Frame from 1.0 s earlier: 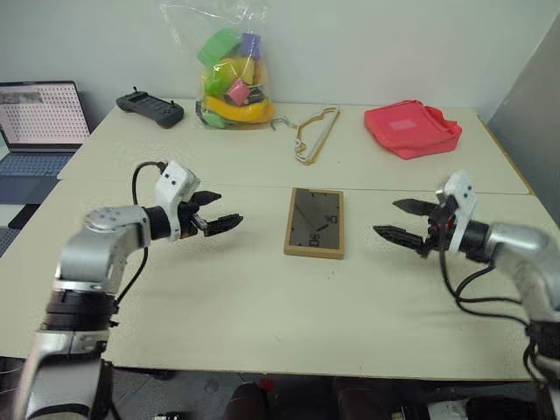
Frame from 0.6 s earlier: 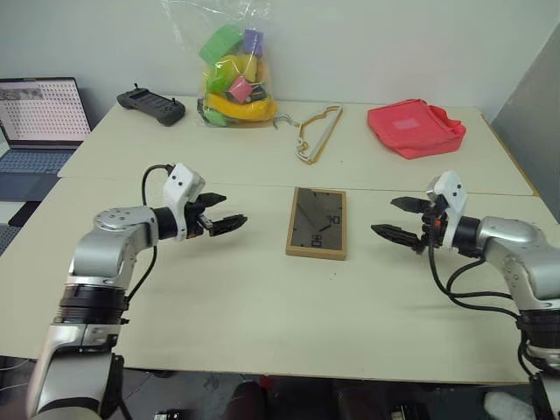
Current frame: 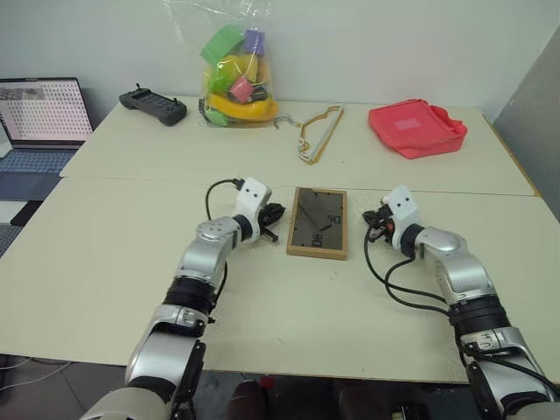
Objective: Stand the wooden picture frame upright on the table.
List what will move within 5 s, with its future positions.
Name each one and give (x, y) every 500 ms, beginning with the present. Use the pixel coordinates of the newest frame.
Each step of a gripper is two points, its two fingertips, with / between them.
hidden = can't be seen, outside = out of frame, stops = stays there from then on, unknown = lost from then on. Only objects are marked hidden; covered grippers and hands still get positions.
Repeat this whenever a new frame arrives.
wooden picture frame: (316, 223) (313, 242) (311, 260) (311, 267) (305, 268) (298, 271) (297, 255) (298, 233) (298, 212) (299, 218) (315, 226)
left gripper: (283, 207)/(285, 210) (281, 234)/(282, 237) (262, 266)/(263, 265) (271, 278)/(273, 276) (293, 277)/(297, 273) (292, 282)/(297, 280) (290, 265)/(294, 263) (290, 245)/(293, 243) (289, 225)/(292, 223) (287, 228)/(291, 226) (300, 234)/(304, 232)
right gripper: (365, 213)/(362, 216) (348, 237)/(347, 240) (362, 250)/(361, 252) (360, 257)/(358, 259) (337, 259)/(335, 262) (333, 255)/(331, 258) (326, 239)/(323, 247) (317, 216)/(311, 233) (308, 194)/(299, 219) (377, 188)/(362, 223) (353, 182)/(347, 220)

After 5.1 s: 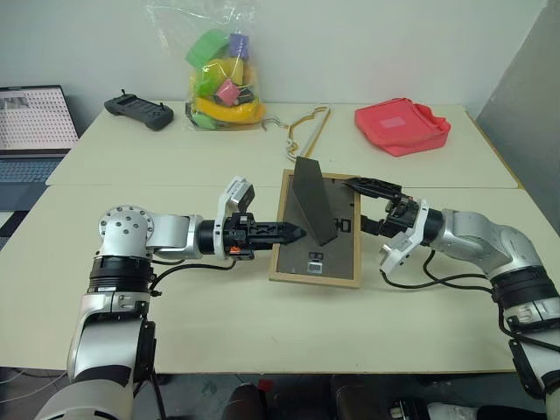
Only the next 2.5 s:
wooden picture frame: (318, 228) (321, 235) (327, 200) (326, 174) (320, 189) (322, 190)
left gripper: (303, 235)/(307, 233) (305, 240)/(310, 237) (284, 228)/(290, 227) (257, 218)/(270, 226) (252, 220)/(277, 240) (259, 220)/(283, 241)
right gripper: (343, 181)/(339, 219) (334, 194)/(338, 216) (341, 191)/(336, 204) (338, 192)/(327, 204) (325, 209)/(314, 220) (328, 209)/(315, 224)

